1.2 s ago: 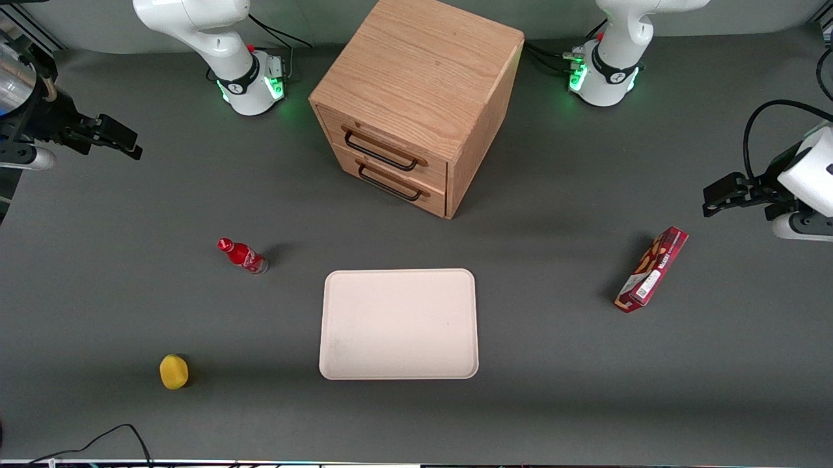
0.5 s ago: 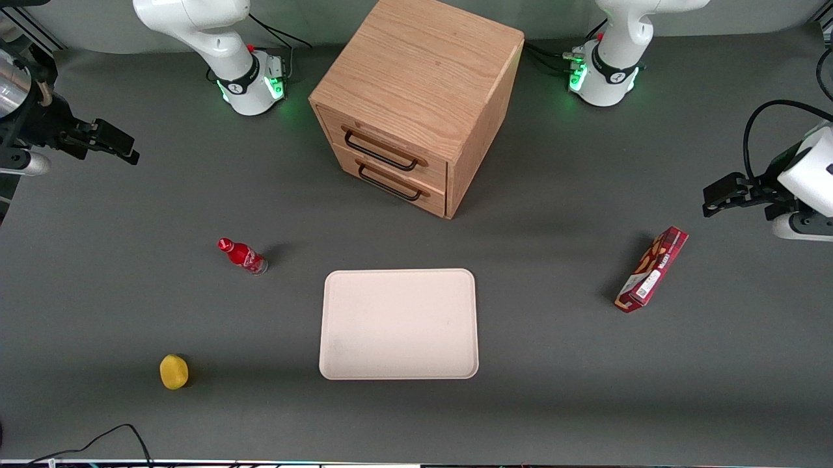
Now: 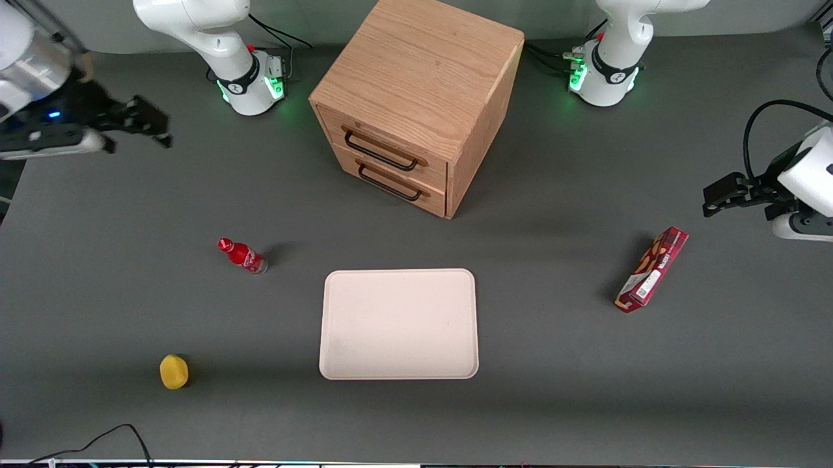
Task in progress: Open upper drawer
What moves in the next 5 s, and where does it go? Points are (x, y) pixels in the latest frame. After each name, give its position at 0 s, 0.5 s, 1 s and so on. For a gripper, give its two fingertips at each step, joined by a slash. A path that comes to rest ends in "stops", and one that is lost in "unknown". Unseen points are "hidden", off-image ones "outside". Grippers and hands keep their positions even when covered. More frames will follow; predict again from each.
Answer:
wooden upper drawer with black handle: (410, 103) (410, 103) (410, 103) (410, 103) (410, 103) (410, 103) (410, 103) (410, 104) (397, 125) (385, 144) (376, 161)
gripper: (115, 150)/(167, 145) (228, 136)/(275, 115) (302, 151)/(330, 110) (351, 182)/(372, 145) (362, 192)/(382, 156) (367, 185)/(387, 150) (365, 187)/(385, 153) (364, 191)/(384, 157) (345, 214)/(366, 180) (328, 239)/(350, 206) (320, 257)/(343, 225)

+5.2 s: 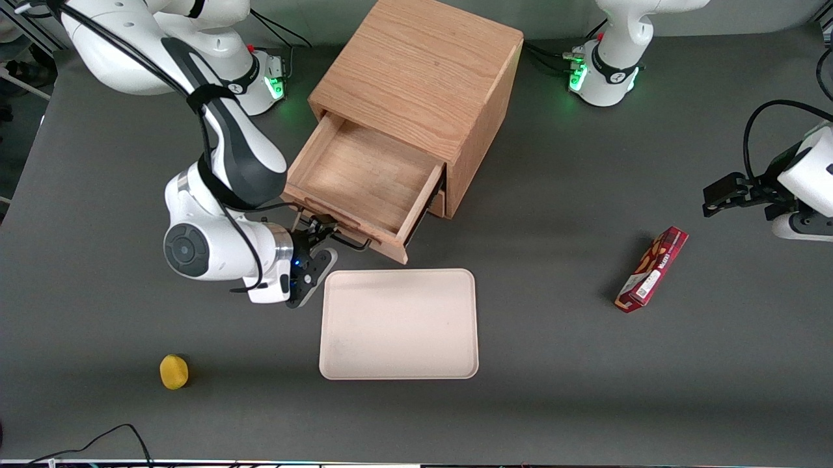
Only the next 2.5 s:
wooden upper drawer with black handle: (371, 169) (361, 186) stops
gripper: (313, 266)/(337, 234) (300, 282)/(323, 249) (285, 280)/(309, 246) (259, 239)/(294, 203) (166, 178)/(221, 171) (83, 167)/(135, 174)

